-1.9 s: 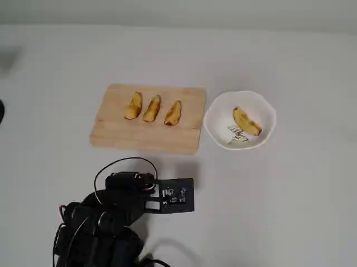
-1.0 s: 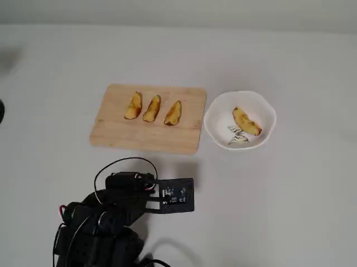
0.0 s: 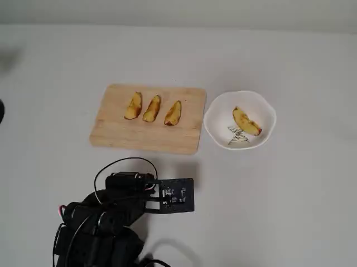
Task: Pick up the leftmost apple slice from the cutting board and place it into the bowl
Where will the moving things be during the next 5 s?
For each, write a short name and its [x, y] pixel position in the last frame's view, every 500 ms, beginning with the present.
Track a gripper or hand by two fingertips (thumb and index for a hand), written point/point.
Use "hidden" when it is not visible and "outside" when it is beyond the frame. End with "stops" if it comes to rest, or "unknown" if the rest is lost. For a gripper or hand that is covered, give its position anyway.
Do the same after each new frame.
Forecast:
apple slice with red skin: [247, 121] [247, 121] [247, 121] [247, 121] [247, 121] [247, 121] [151, 109] [113, 103] stops
black robot gripper: [133, 181]/[133, 187] [133, 181]/[133, 187] [133, 181]/[133, 187] [133, 181]/[133, 187] [133, 181]/[133, 187] [133, 181]/[133, 187] [134, 181]/[134, 188] [134, 181]/[134, 188] [129, 180]/[131, 187] [111, 169]/[117, 173] [95, 130]/[102, 131]
human hand with red wristband: outside outside [38, 117]/[43, 121] outside [13, 175]/[24, 178] [245, 126]/[257, 121] [153, 114]/[160, 109] outside outside outside outside

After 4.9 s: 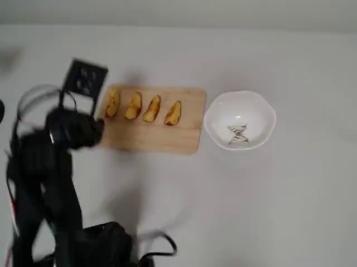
apple slice with red skin: [113, 102] [113, 101] [113, 100] [112, 99] [115, 98] [119, 97] [148, 104] [194, 118] [239, 132] stops
black robot gripper: [94, 132]/[101, 134] [99, 119]/[107, 121] [103, 108]/[113, 110] [104, 103]/[115, 105] [109, 101]/[123, 104] [113, 99]/[127, 103] [139, 96]/[148, 102] [181, 93]/[183, 103] [222, 91]/[219, 103] [102, 125]/[103, 133] [128, 178]/[129, 185]

